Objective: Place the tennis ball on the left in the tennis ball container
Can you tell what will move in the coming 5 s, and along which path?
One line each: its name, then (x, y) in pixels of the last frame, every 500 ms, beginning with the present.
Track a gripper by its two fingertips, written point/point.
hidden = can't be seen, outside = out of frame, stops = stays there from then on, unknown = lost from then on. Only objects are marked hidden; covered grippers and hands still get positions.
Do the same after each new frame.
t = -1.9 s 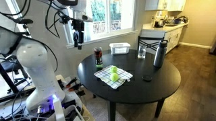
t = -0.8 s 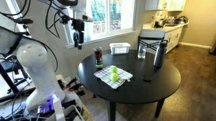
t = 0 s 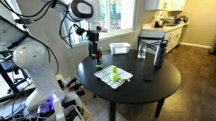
gripper: (93, 60)/(91, 57) (99, 63)/(96, 61) (105, 66)/(103, 63) (113, 65)/(111, 62) (114, 65)/(111, 62) (113, 65)/(111, 62) (116, 69)/(114, 65) (119, 69)/(117, 64) stops

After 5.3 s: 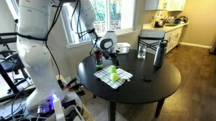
yellow-green tennis ball: (113, 70) (112, 70) (111, 70) (111, 70) (111, 70) (111, 70) (111, 70) (112, 70) (113, 67) (112, 61) (110, 53)
gripper: (117, 69)/(114, 64) (114, 69)/(111, 66) (115, 69)/(112, 65) (113, 70)/(110, 66) (112, 71)/(109, 67) (111, 72)/(108, 68) (113, 72)/(109, 68) (114, 73)/(111, 71) (114, 72)/(111, 70) (115, 61)/(111, 58) (112, 54)/(109, 52)

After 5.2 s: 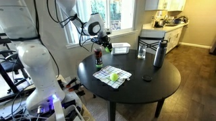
yellow-green tennis ball: (108, 49) (107, 48) (104, 47) (100, 45) (97, 44) (95, 43) (96, 44) (97, 45) (97, 48) (98, 55) (99, 60)
gripper: (111, 52)/(107, 50) (109, 49)/(105, 49) (109, 46)/(105, 46) (107, 43)/(103, 43) (100, 45)/(96, 45) (99, 44)/(94, 44) (99, 44)/(95, 44) (99, 46)/(95, 46) stops

